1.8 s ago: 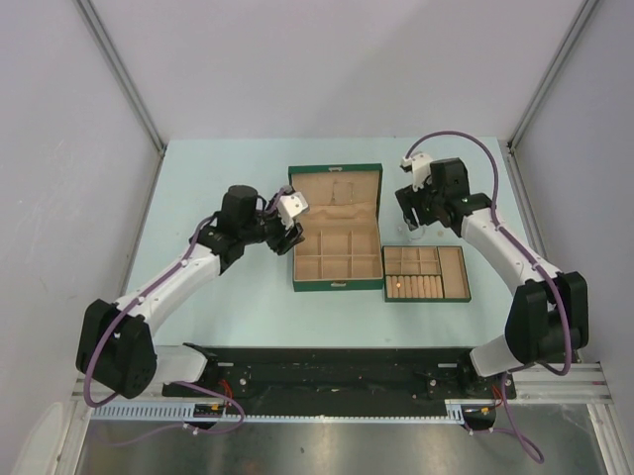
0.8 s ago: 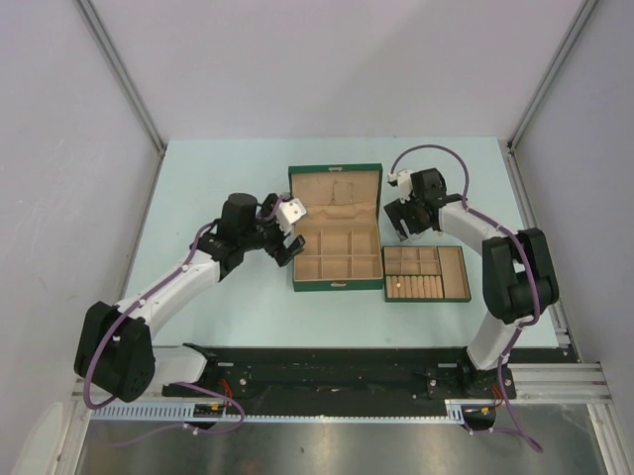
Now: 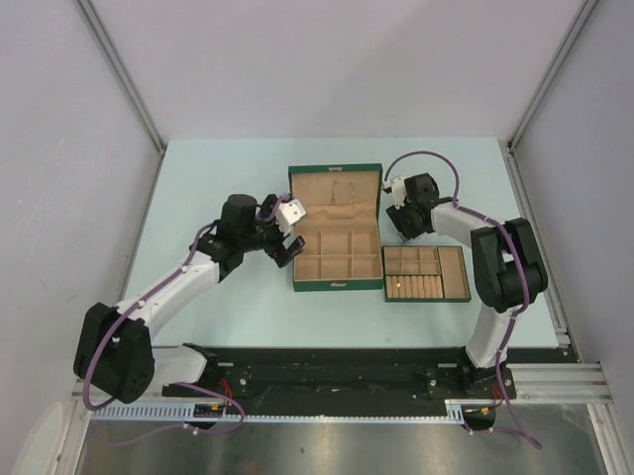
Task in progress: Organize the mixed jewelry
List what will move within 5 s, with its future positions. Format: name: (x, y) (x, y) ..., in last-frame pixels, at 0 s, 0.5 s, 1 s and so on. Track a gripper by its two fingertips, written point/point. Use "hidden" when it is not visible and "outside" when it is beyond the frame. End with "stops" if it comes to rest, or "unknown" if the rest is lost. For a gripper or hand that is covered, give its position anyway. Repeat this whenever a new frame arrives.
robot's left gripper: (285, 221)/(303, 249) (285, 221)/(302, 248) (284, 220)/(302, 247) (280, 220)/(299, 246) (274, 217)/(295, 242) (264, 214)/(288, 237) (256, 211)/(280, 233) stops
robot's right gripper: (402, 236)/(412, 230) (408, 235)/(412, 232) (411, 233)/(411, 233) (416, 220)/(416, 220) (404, 223)/(404, 223) (364, 248)/(364, 248) (344, 264)/(344, 264) (334, 271)/(334, 271) (331, 275)/(331, 275) stops

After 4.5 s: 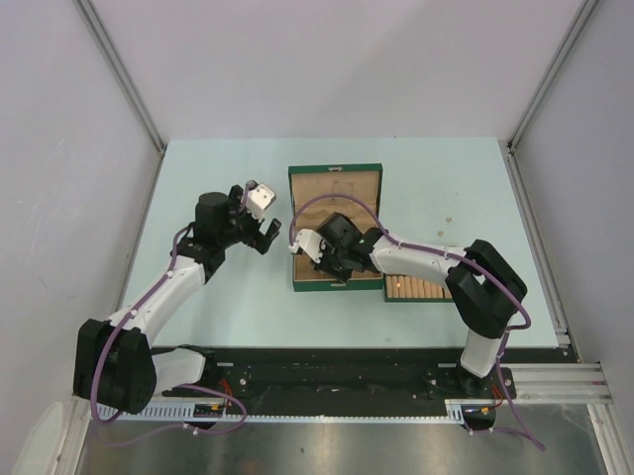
robot's left gripper: (253, 209)/(278, 231) (253, 209)/(278, 231) (253, 210)/(278, 231) (253, 210)/(278, 231) (253, 210)/(278, 231) (253, 210)/(278, 231) (256, 210)/(280, 232) (263, 213)/(285, 236) stops
robot's right gripper: (332, 274)/(332, 274) (334, 276)/(334, 276) (334, 277)/(334, 277) (333, 280)/(333, 280) (333, 282)/(333, 279) (334, 283)/(337, 271) (339, 271)/(343, 257) (377, 229)/(387, 218) (419, 211)/(433, 204) (431, 217)/(443, 212) (435, 227)/(444, 223)

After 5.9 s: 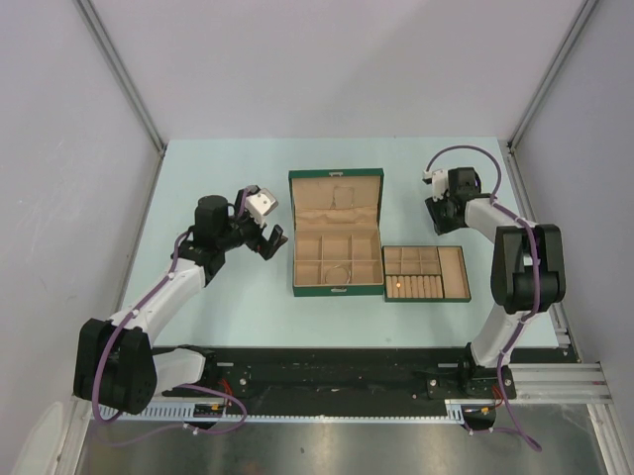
robot's right gripper: (437, 230)/(444, 227) (436, 231)/(445, 228) (439, 233)/(447, 230) (440, 233)/(446, 230) (440, 232)/(444, 231) (438, 228)/(442, 226) (427, 227)/(430, 225) (411, 249)/(414, 247) (411, 255)/(414, 253) stops

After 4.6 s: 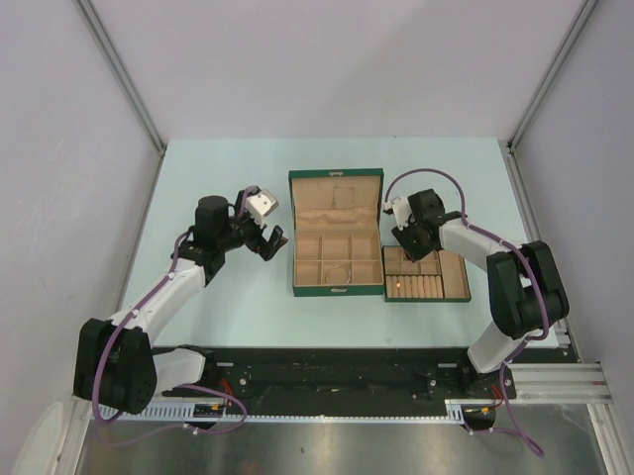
robot's right gripper: (408, 257)/(413, 253) (408, 254)/(415, 249) (423, 239)/(433, 233) (443, 226)/(456, 221) (443, 219)/(459, 215) (448, 217)/(460, 214) (445, 220)/(454, 217) (446, 219)/(453, 218) (448, 219)/(452, 218) (448, 220)/(451, 219) (450, 215)/(453, 214)

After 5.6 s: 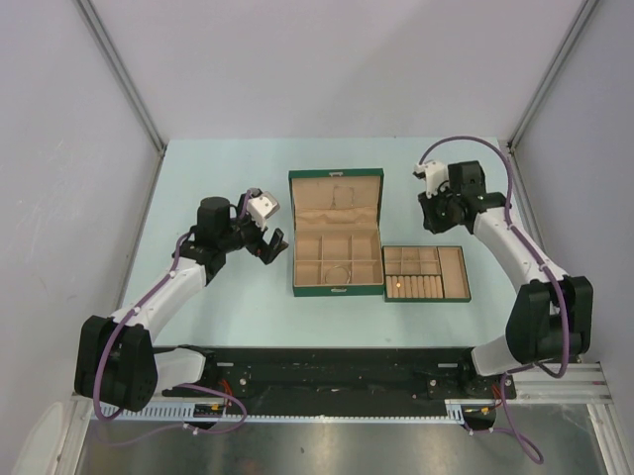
robot's right gripper: (426, 225)/(430, 223) (412, 253)/(415, 251) (413, 264)/(415, 261) (412, 267)/(414, 264) (411, 267)/(414, 264) (409, 268)/(413, 265) (409, 269)/(414, 263) (409, 267)/(416, 260) (416, 258)/(424, 251) (438, 252)/(447, 247) (444, 258)/(453, 253)

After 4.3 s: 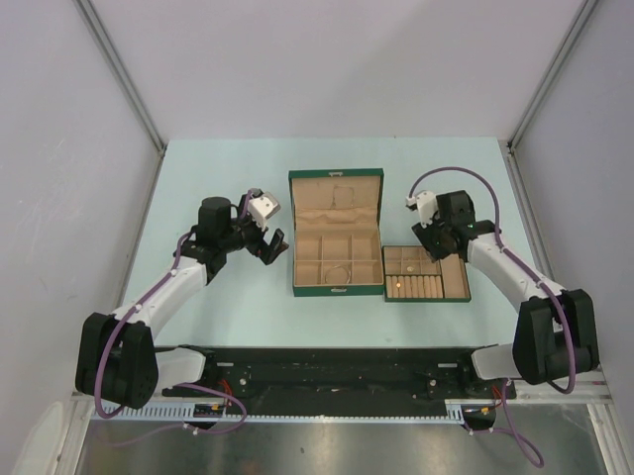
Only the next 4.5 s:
green compartment tray: (426, 273) (426, 273) (426, 273) (426, 273) (426, 274) (429, 280) (432, 282) (436, 281) (438, 272) (436, 264)
robot's right gripper: (428, 252)/(437, 246) (443, 255)/(453, 250) (453, 260)/(462, 256) (465, 269)/(474, 266) (462, 271)/(471, 268) (464, 269)/(464, 269) (466, 271)/(466, 271) (473, 269)/(473, 269) (477, 265)/(477, 265) (476, 257)/(476, 257)

